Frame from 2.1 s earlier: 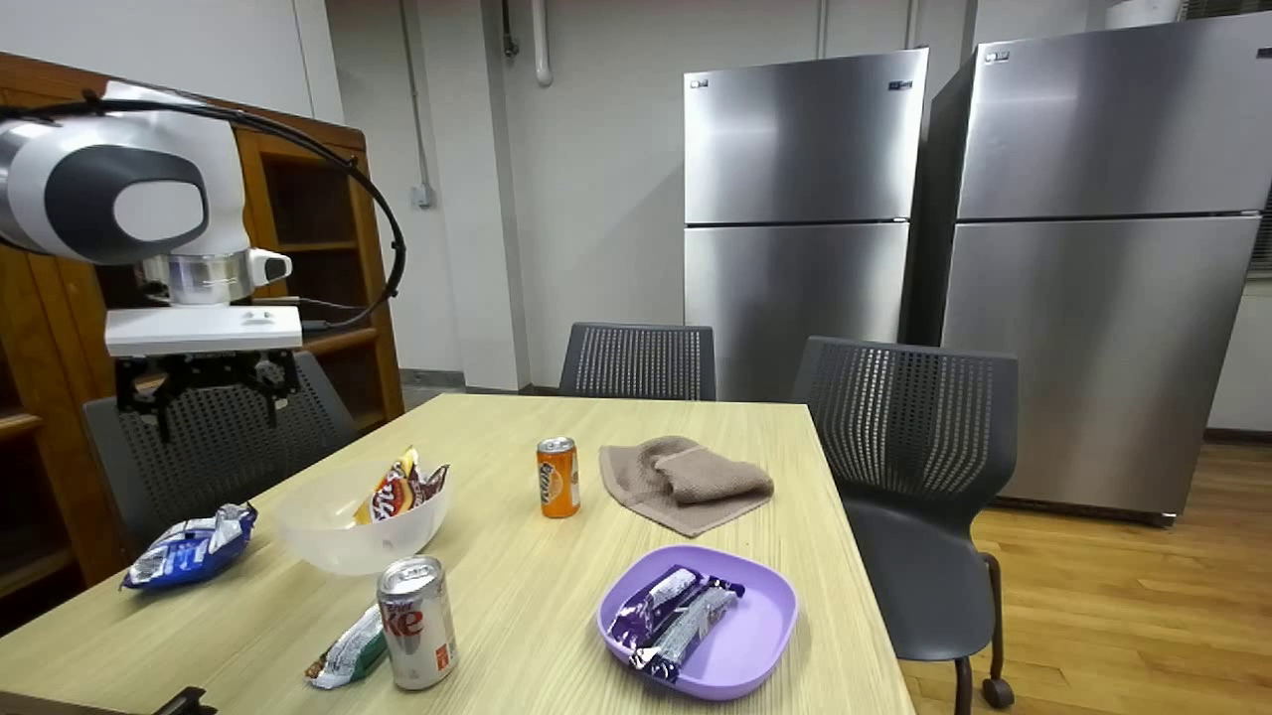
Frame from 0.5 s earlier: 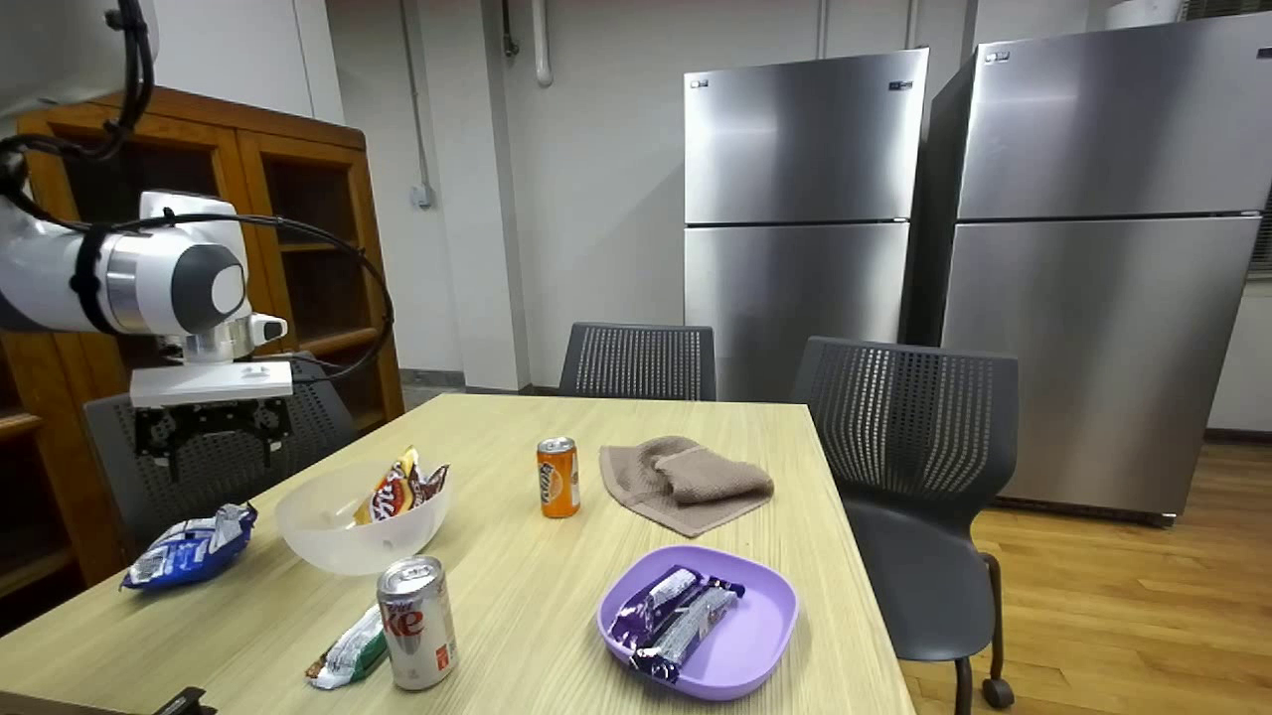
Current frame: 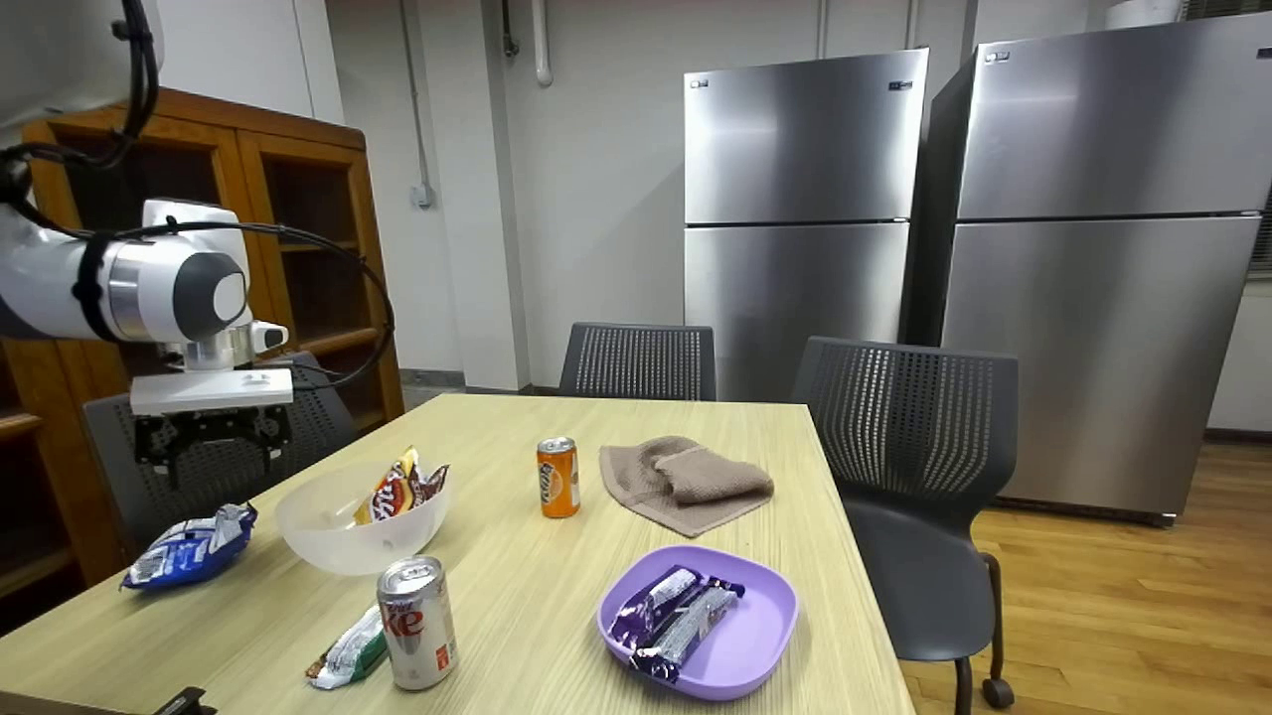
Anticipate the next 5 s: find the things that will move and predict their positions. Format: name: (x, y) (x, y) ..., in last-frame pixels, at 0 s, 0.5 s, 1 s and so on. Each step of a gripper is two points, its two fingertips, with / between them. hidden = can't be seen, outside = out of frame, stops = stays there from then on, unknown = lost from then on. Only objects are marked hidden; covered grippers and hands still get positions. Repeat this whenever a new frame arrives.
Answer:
blue snack bag: (191, 548) (191, 548) (191, 548) (191, 548) (192, 548) (187, 550) (183, 545) (215, 499) (242, 463) (271, 452) (310, 451)
gripper: (266, 469)/(182, 484) (271, 486)/(188, 501) (276, 490)/(195, 503) (276, 494)/(196, 509) (264, 503)/(213, 513) (238, 512)/(234, 513) (216, 509)/(215, 510) (245, 453)/(244, 453) (268, 417)/(267, 417) (301, 410)/(300, 410) (335, 408)/(334, 408)

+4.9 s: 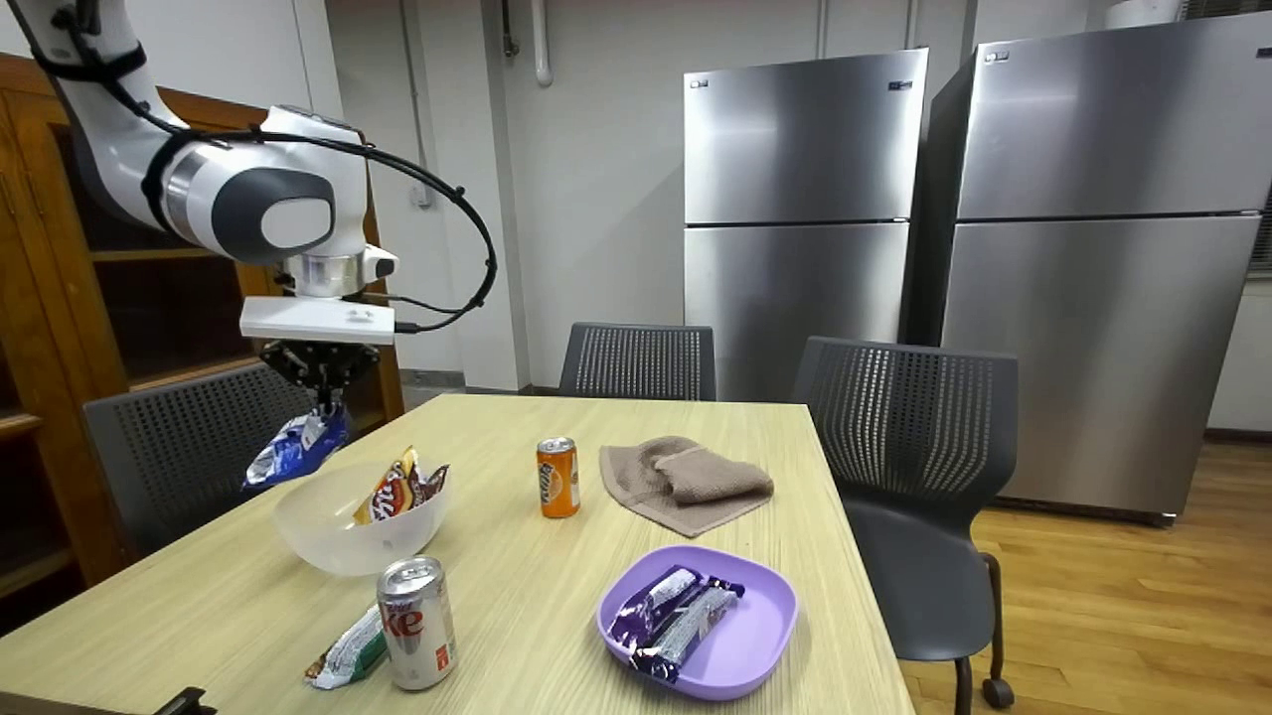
blue snack bag: (298, 449) (341, 456) (373, 482) (386, 493) stops
gripper: (328, 407)/(327, 407) (372, 414)/(372, 414) (408, 435)/(378, 436) (451, 449)/(380, 451) (485, 448)/(413, 453) (484, 447)/(411, 453) (487, 444)/(415, 450) (467, 416)/(389, 421) (445, 427)/(358, 430) (435, 448)/(346, 451) (417, 485)/(328, 483)

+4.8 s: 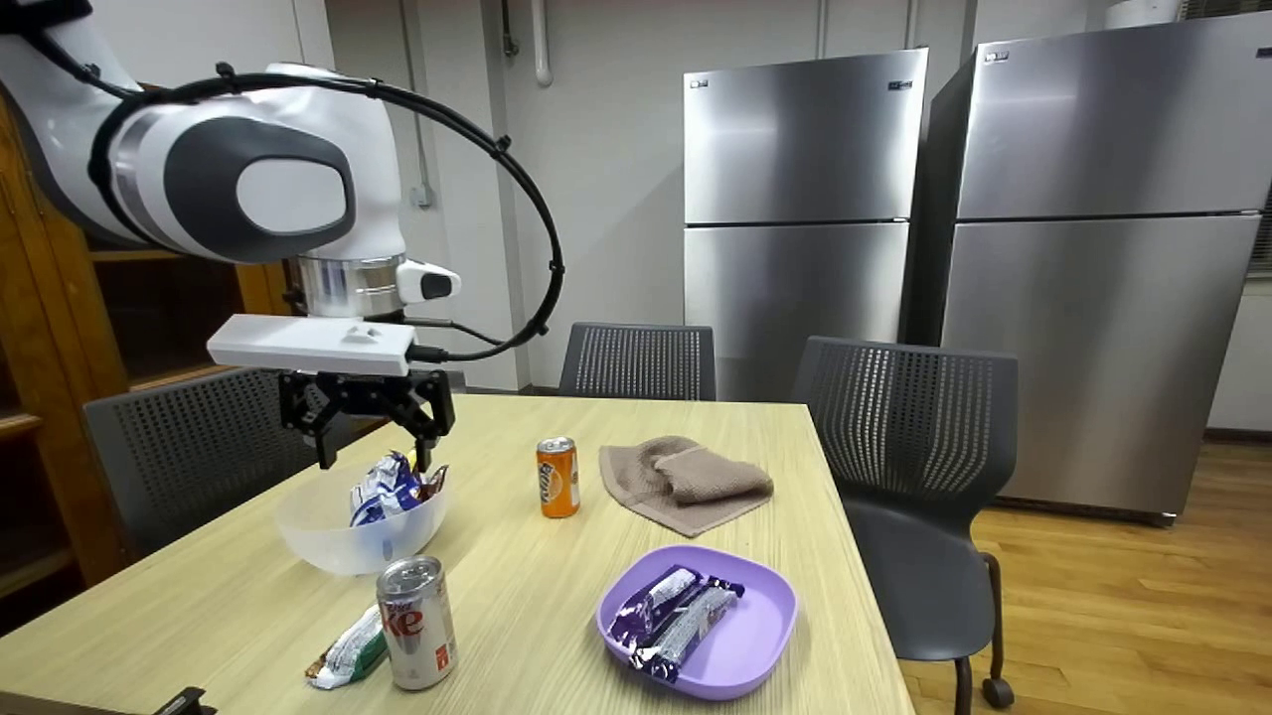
gripper: (423, 466)/(333, 466) (422, 499)/(336, 498) (420, 510)/(333, 509) (420, 549)/(331, 549) (430, 555)/(342, 563) (435, 571)/(347, 579) (441, 590)/(356, 596) (442, 598)/(358, 603) (423, 609)/(377, 611) (417, 610)/(383, 612) (410, 597)/(376, 598)

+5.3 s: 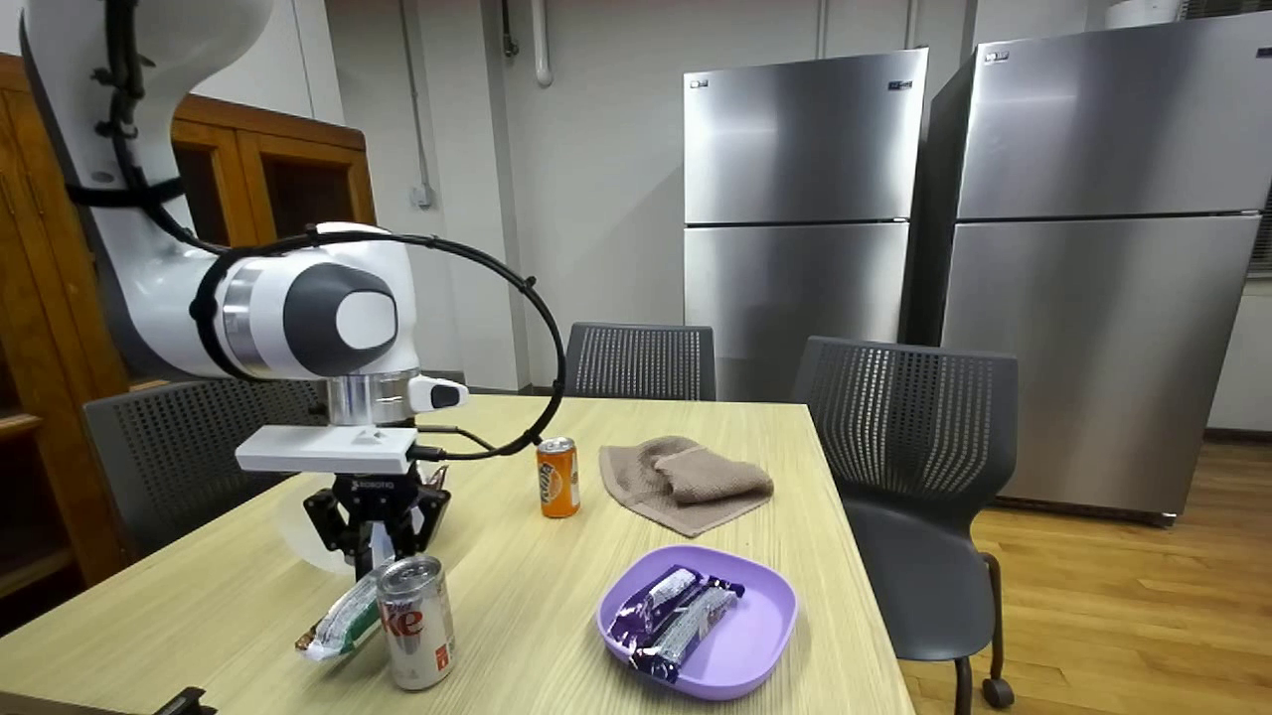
green and white snack bar: (354, 610) (383, 564) (418, 521) (495, 502) (552, 516) (607, 554) (657, 575) (705, 592) (740, 629) stops
gripper: (403, 584)/(369, 584) (413, 535)/(380, 535) (460, 502)/(428, 499) (533, 485)/(503, 480) (588, 500)/(558, 495) (645, 540)/(613, 534) (706, 567)/(673, 562) (752, 579)/(718, 573) (771, 585)/(726, 579) (779, 526)/(694, 517) (697, 499)/(615, 484)

